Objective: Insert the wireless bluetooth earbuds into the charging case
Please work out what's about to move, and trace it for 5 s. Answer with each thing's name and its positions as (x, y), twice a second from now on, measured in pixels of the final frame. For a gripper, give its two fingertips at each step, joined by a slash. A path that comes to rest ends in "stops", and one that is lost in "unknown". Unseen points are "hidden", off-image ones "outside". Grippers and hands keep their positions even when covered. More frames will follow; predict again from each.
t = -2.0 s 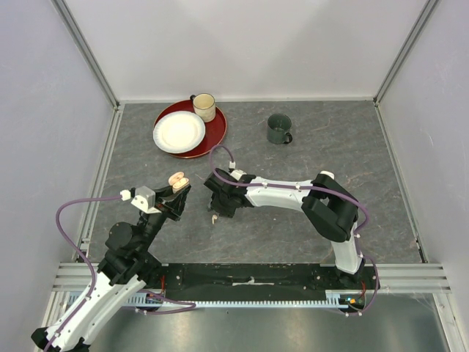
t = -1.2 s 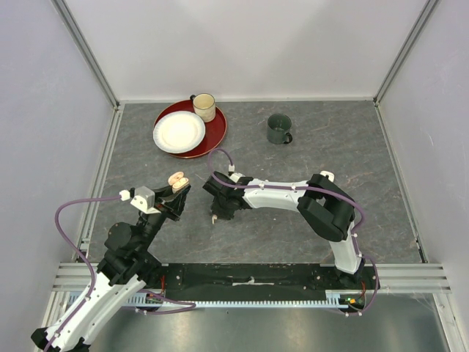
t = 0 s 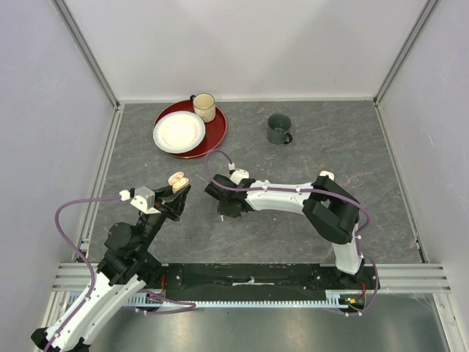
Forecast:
beige charging case: (178, 180) (182, 182) (186, 182) (188, 183) (187, 183) (187, 183) (187, 183) (187, 183) (190, 182) (201, 180) (209, 181)
beige earbud: (222, 217) hidden hidden hidden (265, 224) (265, 224) (266, 224) (267, 224) (266, 214) (263, 183) (250, 167)
robot's left gripper: (184, 181)/(189, 184) (186, 182)/(191, 184) (194, 184)/(198, 187) (193, 184)/(198, 187) (193, 184)/(198, 187) (193, 184)/(198, 187) (193, 184)/(198, 187) (193, 184)/(197, 186) (194, 184)/(198, 187) (208, 182)/(211, 186) (218, 182)/(221, 187)
robot's right gripper: (224, 211)/(227, 212) (260, 214)/(263, 214) (267, 218)/(270, 218) (264, 219)/(269, 219) (264, 218)/(270, 218) (264, 217)/(270, 218) (266, 219)/(272, 220) (266, 219)/(271, 220) (267, 217)/(271, 218) (265, 175)/(268, 176) (256, 158)/(258, 158)

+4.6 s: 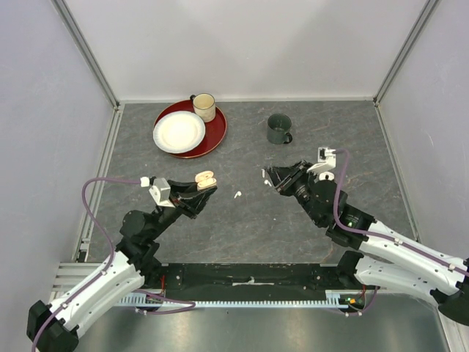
beige charging case: (205, 180) (211, 182) (218, 182) (217, 181) (217, 180) (218, 180) (217, 178) (216, 177) (214, 176) (213, 180) (219, 187)
beige earbud: (263, 173) (245, 165) (226, 174) hidden hidden hidden hidden hidden hidden (218, 182) (224, 190)
robot's left gripper: (213, 181)/(216, 185) (219, 183)/(222, 188) (225, 183)/(227, 189) (225, 183)/(228, 189) (225, 183)/(228, 188) (226, 183)/(228, 188) (224, 180)/(227, 185) (223, 179)/(226, 184) (222, 178)/(225, 183) (221, 181)/(223, 186) (227, 189)/(229, 195)
robot's right gripper: (267, 166)/(269, 167) (248, 158)/(249, 158) (226, 168)/(228, 167) (215, 178)/(216, 177) (216, 175)/(218, 174) (214, 176)/(216, 175) (214, 178)/(217, 177) (212, 178)/(218, 176) (211, 178)/(222, 172) (226, 163)/(249, 157) (228, 156)/(249, 153)

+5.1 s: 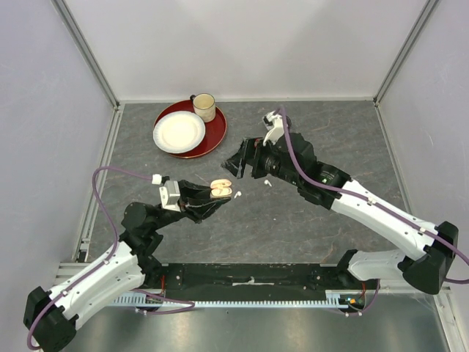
beige charging case: (221, 188) (226, 191) (227, 187) (229, 180) (231, 173) (231, 178) (230, 180) (227, 181) (222, 181) stops
robot's left gripper: (228, 190)/(230, 196) (232, 192)/(234, 198) (232, 182)/(234, 187) (230, 179)/(234, 178) (235, 177)/(238, 175) (235, 183)/(238, 180) (232, 183)/(235, 181) (227, 183)/(232, 180) (216, 185)/(224, 181) (207, 187)/(218, 183) (191, 173)/(205, 169)
robot's right gripper: (224, 163)/(244, 159) (220, 175)/(240, 170) (240, 173)/(261, 172) (260, 172)/(283, 176) (260, 175)/(284, 178) (258, 178)/(281, 181) (257, 178)/(281, 181) (258, 178)/(281, 181) (266, 173)/(290, 178) (286, 166)/(310, 173) (327, 166)/(347, 180)

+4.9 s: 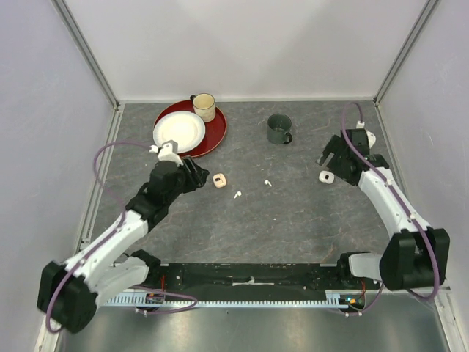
white charging case: (326, 177) (326, 177) (326, 177) (324, 177) (301, 192) (291, 201) stops
robot's left gripper: (197, 175)/(207, 172) (187, 180)/(202, 179) (189, 184)/(206, 184) (191, 186)/(208, 186) stops
robot's right gripper: (321, 163)/(342, 176) (325, 170)/(344, 184) (321, 171)/(339, 182) (319, 176)/(331, 183) (296, 191)/(307, 198) (285, 199)/(296, 208) (280, 198)/(297, 207) (285, 205)/(307, 211) (274, 199)/(293, 206) (269, 196)/(289, 199) (283, 198)/(301, 186)

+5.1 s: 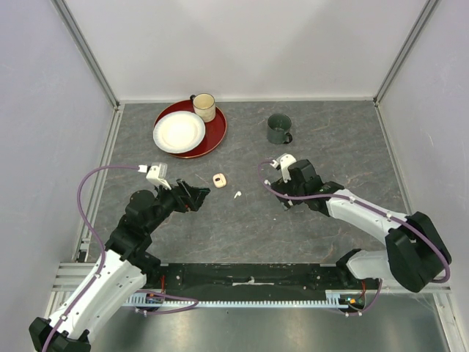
white charging case: (288, 200) (289, 202) (286, 201) (275, 190) (265, 184) (256, 187) (252, 189) (247, 187) (238, 182) (225, 175) (226, 174)
robot's left gripper: (192, 188)/(208, 189) (192, 188)/(208, 190) (192, 189)/(209, 190) (196, 186)/(211, 188) (209, 181)/(223, 183) (235, 181)/(248, 186) (245, 188)/(255, 192) (251, 189)/(252, 190) (235, 181)/(237, 182) (226, 177)/(228, 180) (226, 174)/(228, 177)
robot's right gripper: (283, 199)/(301, 187) (281, 207)/(294, 194) (283, 206)/(292, 197) (280, 205)/(289, 198) (265, 191)/(271, 181) (255, 196)/(261, 184) (249, 199)/(255, 187) (249, 196)/(255, 184) (243, 184)/(261, 171) (233, 166)/(238, 180) (233, 161)/(233, 180)

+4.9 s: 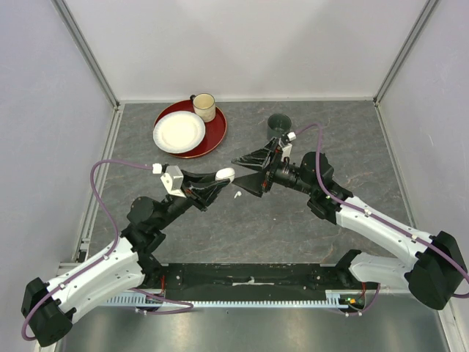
robot's left gripper: (226, 175)/(228, 178) (228, 174)/(230, 177) (230, 174)/(232, 177) (229, 172)/(233, 178) (230, 171)/(236, 180) (233, 172)/(237, 178) (233, 172)/(237, 178) (233, 171)/(237, 178) (233, 171)/(238, 178) (235, 172)/(238, 177) (236, 174)/(239, 179)
robot's right gripper: (233, 161)/(233, 180) (230, 163)/(231, 182) (227, 166)/(226, 180) (227, 168)/(227, 180) stops

